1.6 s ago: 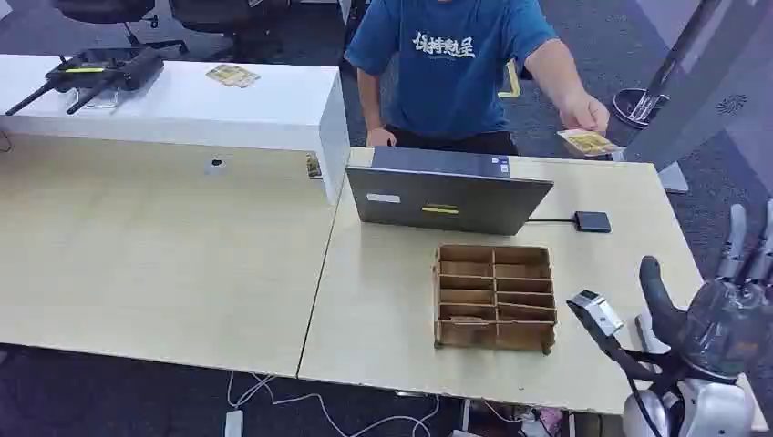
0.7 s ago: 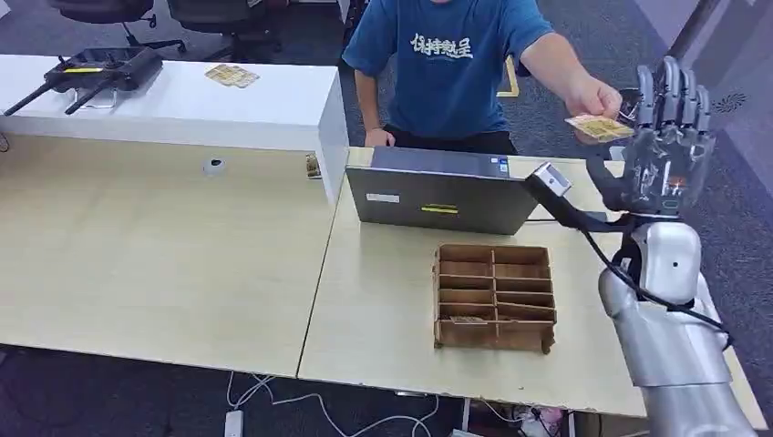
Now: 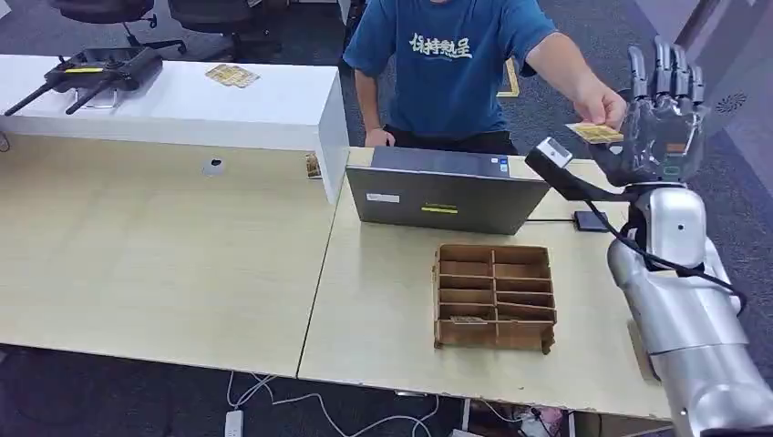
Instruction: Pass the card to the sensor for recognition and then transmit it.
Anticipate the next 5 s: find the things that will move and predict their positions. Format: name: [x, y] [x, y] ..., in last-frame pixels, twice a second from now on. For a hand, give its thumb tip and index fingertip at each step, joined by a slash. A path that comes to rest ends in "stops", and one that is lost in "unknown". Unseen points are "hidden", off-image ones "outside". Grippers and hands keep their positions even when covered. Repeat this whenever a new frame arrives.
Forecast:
yellow printed card: [597, 133] [612, 141] [627, 149] [643, 157] [655, 145] [656, 150] [652, 155] [660, 166] [686, 178] [711, 206] [726, 240]
robot hand: [597, 144]/[633, 48] [614, 152]/[662, 61] [630, 160]/[691, 74] [647, 168]/[720, 87] [672, 150]/[678, 134] [670, 153]/[675, 142] [669, 160]/[677, 148] [682, 171]/[692, 158] [704, 184]/[714, 174] [725, 213]/[738, 203] [740, 247]/[753, 238]
human hand on the right: [600, 122]/[614, 127] [614, 132]/[628, 136] [629, 141]/[642, 144] [643, 151]/[656, 153] [652, 140]/[666, 142] [607, 159]/[622, 162] [547, 180]/[558, 189] [546, 179]/[556, 188] [544, 177]/[553, 186] stops

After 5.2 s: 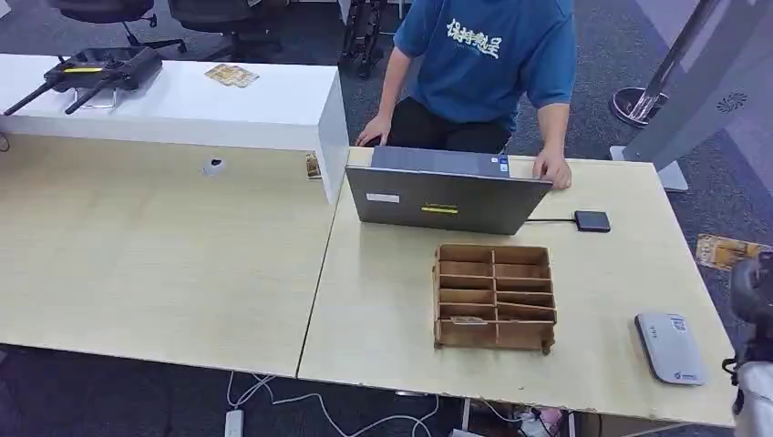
yellow printed card: [731, 254] [729, 268] [729, 269] [726, 289] [724, 302] [719, 307] [712, 316] [705, 326] [698, 335] [692, 340] [687, 339]
robot hand: [745, 261]/[758, 252] [744, 276]/[758, 267] [744, 278]/[758, 268] [739, 297]/[754, 288] [736, 310]/[750, 302] [733, 315]/[746, 306] [727, 324]/[740, 315] [722, 334]/[732, 324] [716, 343]/[725, 333] [709, 348]/[719, 337] [705, 346]/[714, 335]
human hand on the right: [537, 176]/[548, 185] [539, 176]/[550, 185] [583, 179]/[592, 185] [594, 199]/[608, 208] [595, 210]/[617, 222] [581, 210]/[616, 223] [571, 213]/[615, 226] [571, 213]/[617, 229] stops

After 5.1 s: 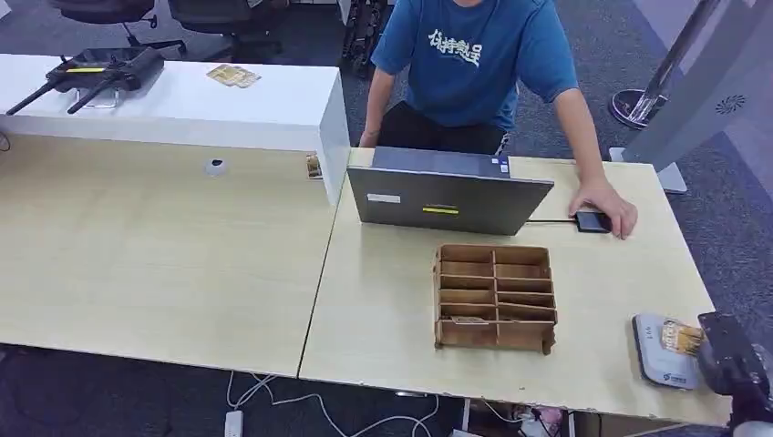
yellow printed card: [686, 338] [691, 319] [696, 300] [706, 279] [699, 238] [681, 182] [638, 147] [588, 117] [514, 101] [426, 95] [337, 88]
robot hand: [704, 345]/[713, 334] [708, 328]/[719, 319] [712, 311]/[726, 303] [719, 292]/[734, 287] [711, 253]/[724, 246] [696, 197]/[709, 190] [653, 159]/[664, 151] [602, 127]/[612, 115] [577, 121]/[593, 92] [569, 132]/[597, 77] [560, 142]/[600, 62]
human hand on the right: [570, 215]/[617, 233] [571, 215]/[618, 233] [571, 215]/[618, 234] [569, 214]/[616, 233] [578, 190]/[593, 208] [582, 131]/[586, 156] [578, 112]/[579, 133] [572, 104]/[570, 119] [522, 97]/[519, 108] [441, 91]/[439, 100] [360, 85]/[359, 92]

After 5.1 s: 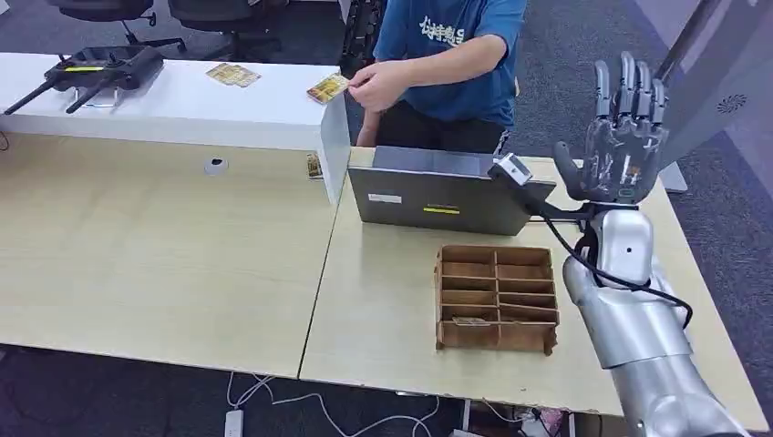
robot hand: [560, 144]/[600, 63] [562, 152]/[609, 74] [576, 174]/[640, 98] [585, 196]/[663, 124] [599, 210]/[685, 144] [624, 249]/[723, 191] [623, 293]/[716, 238] [621, 337]/[708, 285] [611, 363]/[686, 308] [588, 374]/[644, 314] [560, 377]/[594, 311]
human hand on the right: [351, 83]/[351, 91] [400, 92]/[396, 103] [599, 202]/[620, 209] [595, 199]/[628, 223] stops

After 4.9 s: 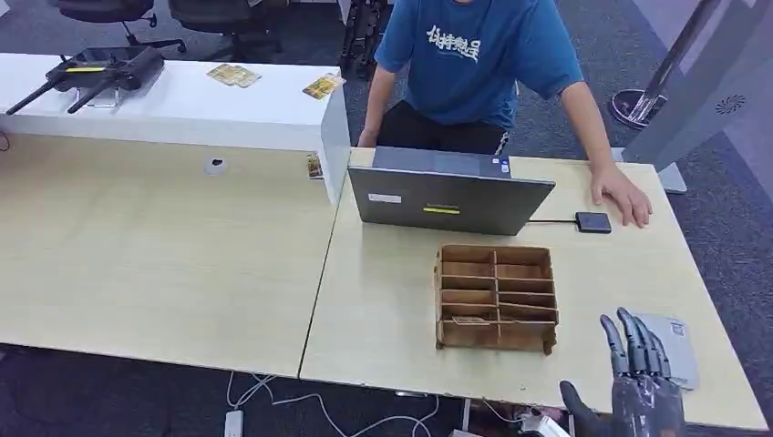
robot hand: [565, 383]/[604, 317] [544, 359]/[562, 289] [540, 351]/[555, 281] [537, 349]/[550, 279] [535, 332]/[540, 261] [533, 325]/[535, 256] [531, 322]/[532, 255] [538, 330]/[536, 262] [548, 342]/[541, 272] [525, 366]/[523, 296] [475, 404]/[488, 331]
human hand on the right: [597, 203]/[626, 223] [597, 203]/[626, 223] [597, 203]/[626, 223] [595, 203]/[625, 223] [589, 204]/[624, 224] [582, 207]/[619, 225] [575, 211]/[615, 226] stops

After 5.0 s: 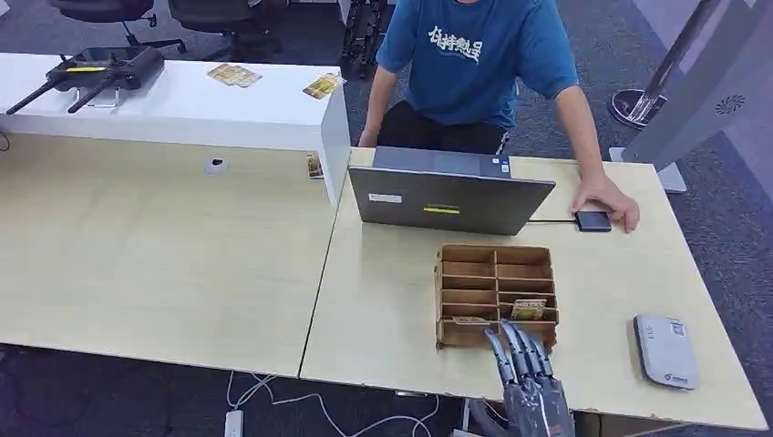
robot hand: [475, 404]/[488, 331] [446, 400]/[462, 329] [431, 392]/[445, 324] [432, 377]/[440, 311] [438, 361]/[440, 297] [447, 357]/[447, 296] [454, 354]/[453, 292] [460, 352]/[458, 291] stops

